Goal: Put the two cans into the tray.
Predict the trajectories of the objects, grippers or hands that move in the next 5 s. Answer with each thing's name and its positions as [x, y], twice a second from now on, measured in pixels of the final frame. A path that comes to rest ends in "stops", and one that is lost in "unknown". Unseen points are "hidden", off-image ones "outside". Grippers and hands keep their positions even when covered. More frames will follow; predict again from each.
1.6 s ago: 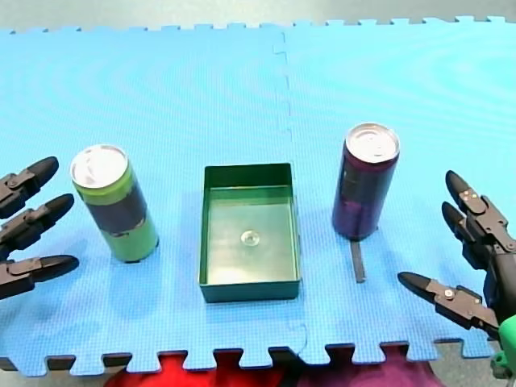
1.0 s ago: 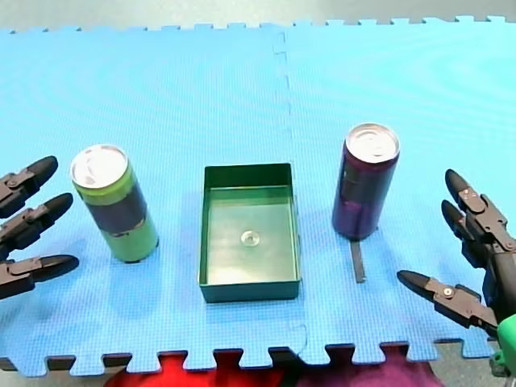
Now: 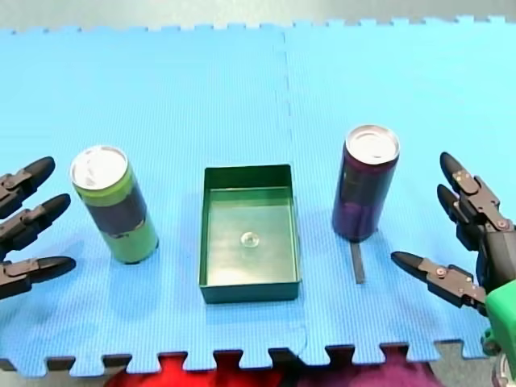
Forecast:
robot's left hand: [64, 230] [61, 228] [56, 227] [54, 226] [49, 227] [44, 228] [41, 227] [42, 224] stops
robot's right hand: [411, 221] [404, 204] [402, 203] [392, 202] [384, 201] [375, 200] [370, 195] [363, 191] [355, 186] [348, 182] [341, 179]

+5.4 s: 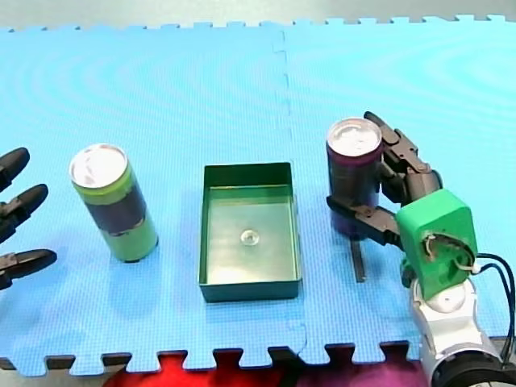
purple can: [354, 177] [356, 171] [358, 169] [352, 150] [345, 116] [326, 110] [303, 108] [288, 113] [271, 119] [259, 126] [253, 129]
robot's left hand: [42, 223] [42, 224] [39, 223] [39, 224] [44, 221] [49, 222] [53, 222] [53, 225] [50, 227] [47, 229] [46, 229]
robot's right hand: [336, 176] [339, 170] [341, 170] [331, 150] [322, 112] [311, 108] [287, 107] [266, 113] [245, 118] [235, 125] [230, 128]

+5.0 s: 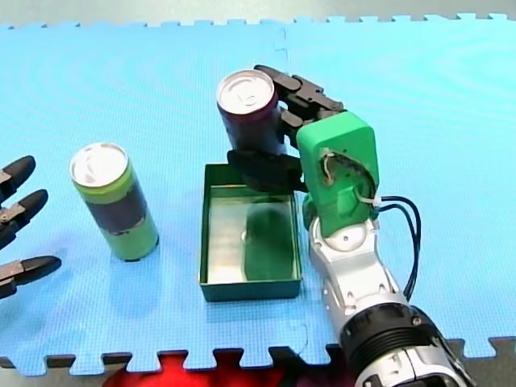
purple can: [253, 129] [251, 135] [245, 144] [242, 145] [237, 145] [239, 148] [246, 161] [252, 175] [256, 183] [260, 186] [264, 188]
robot's left hand: [46, 229] [46, 231] [45, 231] [44, 228] [45, 229] [39, 230] [35, 231] [33, 233] [33, 232] [31, 236] [27, 236]
robot's right hand: [230, 128] [228, 135] [222, 142] [220, 144] [214, 142] [214, 146] [222, 159] [228, 173] [231, 181] [232, 184] [235, 188]

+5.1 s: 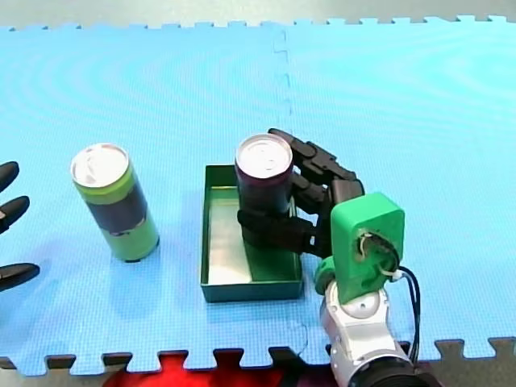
purple can: [264, 189] [251, 185] [238, 182] [236, 183] [237, 185] [246, 187] stops
robot's left hand: [27, 236] [27, 233] [25, 231] [24, 231] [23, 231] [16, 230] [14, 229] [13, 228] [13, 228] [14, 230] [12, 233]
robot's right hand: [236, 188] [220, 189] [221, 181] [226, 178] [229, 181] [243, 185] [256, 196] [263, 198] [275, 205] [298, 199] [341, 187]

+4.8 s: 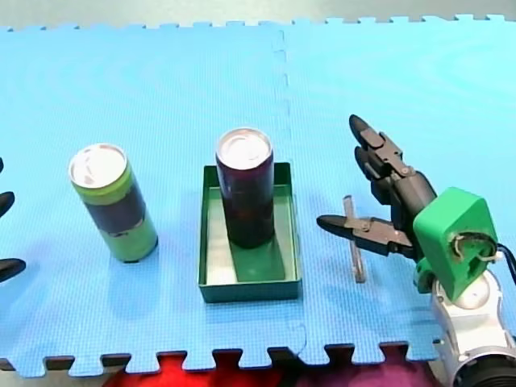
robot's left hand: [13, 231] [12, 233] [17, 233] [39, 227] [84, 224] [90, 225] [94, 228] [102, 229] [112, 221] [121, 214] [128, 211]
robot's right hand: [335, 186] [365, 207] [401, 220] [398, 220] [401, 216] [401, 210] [401, 209] [402, 210] [403, 212] [405, 212] [409, 213]

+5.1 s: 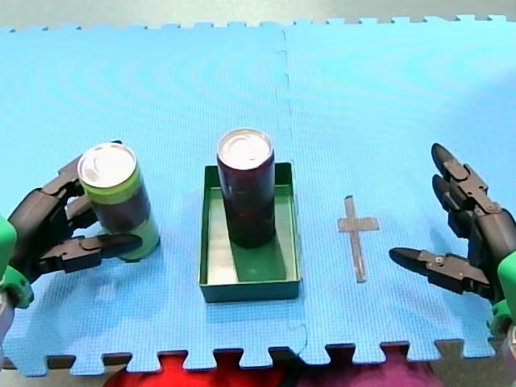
green can with dark band: [119, 202] [124, 199] [116, 190] [107, 180] [113, 173] [125, 173] [133, 176] [119, 156] [123, 151] [166, 163] [195, 176]
robot's left hand: [129, 211] [136, 207] [138, 190] [131, 185] [139, 176] [150, 179] [161, 182] [155, 164] [159, 157] [205, 169] [234, 187]
robot's right hand: [410, 213] [412, 213] [416, 211] [417, 208] [412, 210] [404, 213] [398, 217] [399, 221] [398, 224] [397, 219] [397, 218]

